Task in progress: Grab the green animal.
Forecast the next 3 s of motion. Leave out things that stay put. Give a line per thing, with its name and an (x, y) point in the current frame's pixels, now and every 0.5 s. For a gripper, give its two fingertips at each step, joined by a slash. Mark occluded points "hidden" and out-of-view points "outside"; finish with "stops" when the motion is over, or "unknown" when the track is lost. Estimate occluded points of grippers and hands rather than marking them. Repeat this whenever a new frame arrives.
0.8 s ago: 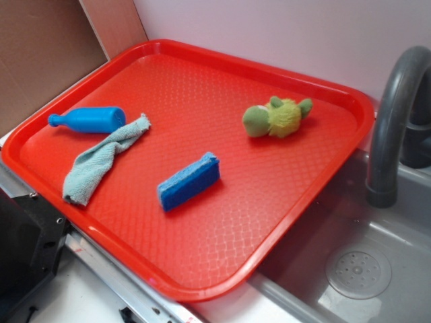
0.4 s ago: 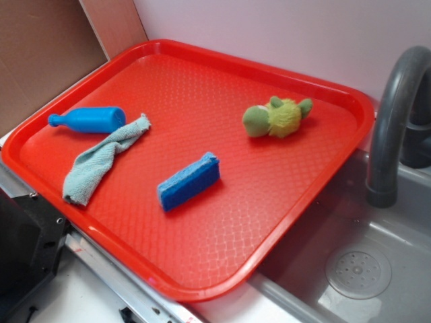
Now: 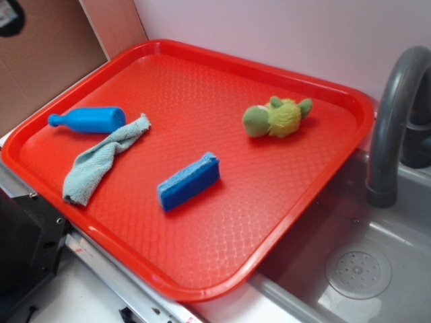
green plush animal: (276, 118) (276, 118) (277, 119) (278, 120) (279, 121) (221, 81) (163, 40)
robot's right gripper: outside/(22, 17) (135, 16)/(158, 38) (225, 57)/(247, 81) (268, 95)/(285, 126) (276, 118)/(290, 148) (267, 133)/(278, 154) (183, 56)/(199, 64)

